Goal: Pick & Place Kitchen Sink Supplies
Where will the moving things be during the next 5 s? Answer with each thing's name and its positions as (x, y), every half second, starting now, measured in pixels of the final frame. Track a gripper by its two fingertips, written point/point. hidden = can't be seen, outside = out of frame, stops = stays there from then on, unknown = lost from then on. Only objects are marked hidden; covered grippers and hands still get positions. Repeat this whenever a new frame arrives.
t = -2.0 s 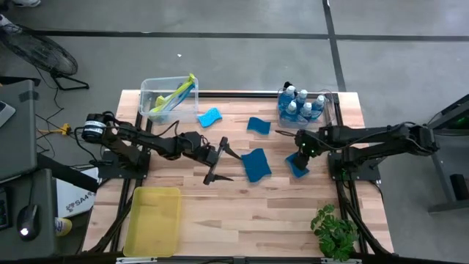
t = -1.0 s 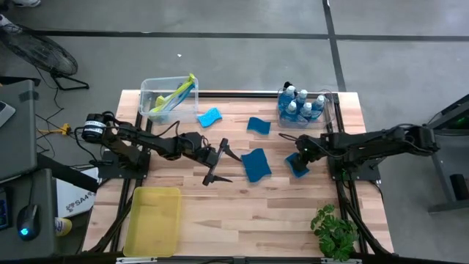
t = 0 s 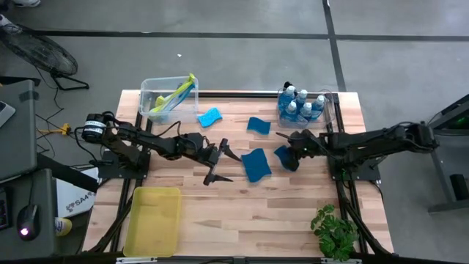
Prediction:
blue sponge: (287, 158) (278, 157) (270, 155) (264, 153) (262, 148) (256, 146) (248, 146) (244, 147) (244, 147) (242, 148) (226, 153)
robot's left gripper: (241, 162)/(233, 181) (240, 163)/(233, 182) (240, 164)/(233, 181) (240, 158)/(237, 175) (238, 141)/(243, 155) (242, 139)/(246, 154) (246, 137)/(250, 154) (247, 140)/(250, 151) (247, 143)/(247, 145) (247, 145)/(247, 146) (230, 148)/(230, 149)
robot's right gripper: (284, 151)/(284, 151) (270, 149)/(270, 149) (266, 149)/(266, 149) (265, 150)/(265, 150) (266, 146)/(266, 146) (257, 142)/(257, 142) (248, 144)/(248, 144) (247, 144)/(247, 144) (248, 144)/(248, 144) (247, 149)/(248, 143) (257, 150)/(259, 139)

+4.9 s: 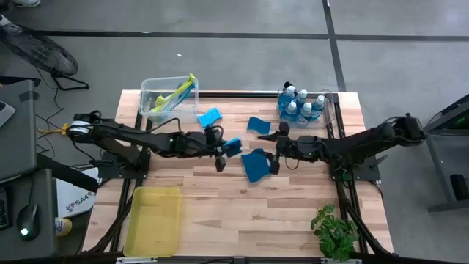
blue sponge: (232, 147) (204, 173) (170, 195) (152, 205) (158, 201) (161, 201) (164, 202) (166, 203) (166, 206) stops
robot's left gripper: (236, 145)/(236, 145) (208, 169)/(208, 169) (178, 187)/(179, 187) (155, 207)/(155, 207) (163, 197)/(163, 198) (166, 200)/(166, 200) (172, 197)/(172, 197) (171, 195)/(171, 199) (165, 194)/(166, 200) (179, 184)/(179, 189) (208, 178)/(209, 183)
robot's right gripper: (254, 150)/(257, 139) (260, 150)/(263, 139) (261, 151)/(263, 141) (261, 152)/(264, 141) (261, 152)/(263, 141) (261, 152)/(263, 141) (261, 152)/(263, 142) (261, 154)/(263, 143) (262, 159)/(264, 148) (269, 175)/(267, 165) (268, 179)/(265, 170)

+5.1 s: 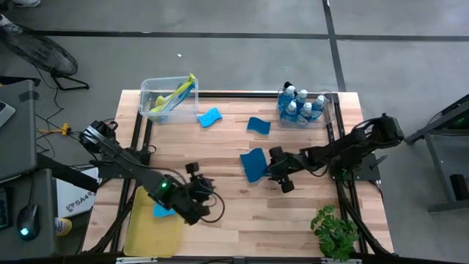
blue sponge: (257, 172) (257, 171) (257, 170) (258, 168) (259, 166) (255, 166) (249, 165) (248, 155) (248, 155) (248, 155) (243, 161)
robot's left gripper: (215, 180)/(216, 185) (232, 172)/(233, 177) (237, 169)/(238, 174) (237, 169)/(239, 174) (243, 161)/(245, 165) (244, 158)/(245, 162) (241, 157)/(244, 163) (241, 158)/(244, 163) (243, 160)/(243, 160) (241, 159)/(241, 159) (237, 164)/(237, 164)
robot's right gripper: (267, 178)/(265, 169) (267, 176)/(265, 168) (267, 169)/(266, 166) (267, 167)/(267, 167) (268, 168)/(268, 168) (265, 165)/(265, 165) (258, 164)/(258, 164) (256, 154)/(256, 154) (256, 154)/(256, 154) (257, 159)/(257, 154) (271, 155)/(274, 146)

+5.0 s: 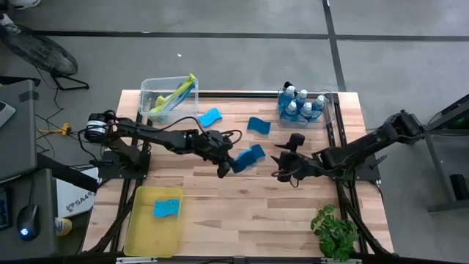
blue sponge: (243, 161) (217, 184) (189, 199) (169, 196) (165, 198) (166, 203) (162, 201) (158, 199) stops
robot's left gripper: (237, 164)/(237, 164) (214, 186)/(214, 186) (180, 209)/(180, 209) (159, 199)/(159, 199) (156, 203)/(156, 203) (158, 207)/(158, 210) (154, 202)/(156, 213) (163, 210)/(168, 222) (191, 193)/(198, 203) (204, 169)/(213, 175) (225, 164)/(233, 171)
robot's right gripper: (271, 155)/(274, 146) (273, 162)/(276, 152) (273, 163)/(275, 153) (271, 164)/(273, 155) (271, 164)/(273, 155) (271, 164)/(273, 155) (271, 166)/(273, 157) (271, 166)/(273, 156) (268, 164)/(269, 154) (263, 161)/(263, 152) (262, 159)/(262, 150)

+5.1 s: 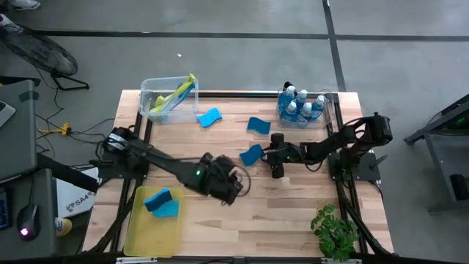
blue sponge: (252, 155) (252, 155) (254, 154) (258, 153) (261, 153) (260, 152) (260, 150) (261, 149) (260, 149) stops
robot's left gripper: (229, 163)/(236, 170) (244, 159)/(250, 166) (246, 150)/(252, 157) (247, 143)/(252, 150) (250, 145)/(255, 150) (250, 146)/(255, 151) (249, 148)/(254, 153) (248, 147)/(253, 153) (249, 149)/(252, 152) stops
robot's right gripper: (262, 159)/(262, 151) (263, 158)/(263, 153) (264, 154)/(264, 154) (270, 148)/(270, 148) (273, 152)/(273, 152) (270, 150)/(270, 150) (270, 145)/(270, 145) (270, 148)/(270, 148) (270, 147)/(270, 147) (270, 149)/(270, 147) (270, 156)/(276, 148)

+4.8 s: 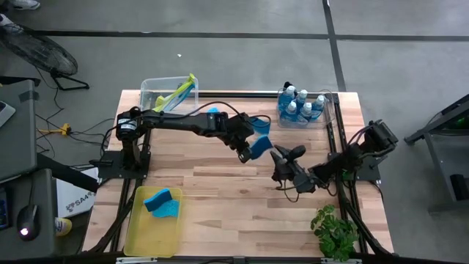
blue sponge: (166, 208) (166, 208) (166, 208) (166, 208) (166, 208) (165, 209) (165, 211) (164, 214) (164, 217) stops
blue sponge: (260, 147) (254, 145) hidden hidden (173, 188) (160, 187) (151, 186) (150, 196) (155, 207) (159, 210) (164, 213)
robot's left gripper: (250, 151)/(250, 151) (244, 148)/(244, 148) (207, 156)/(207, 156) (180, 181)/(180, 181) (164, 201)/(164, 201) (154, 195)/(154, 195) (143, 193)/(143, 193) (138, 204)/(138, 204) (147, 215)/(147, 215) (150, 210)/(151, 212) (144, 204)/(151, 212)
robot's right gripper: (270, 151)/(274, 146) (270, 160)/(276, 152) (267, 170)/(271, 161) stops

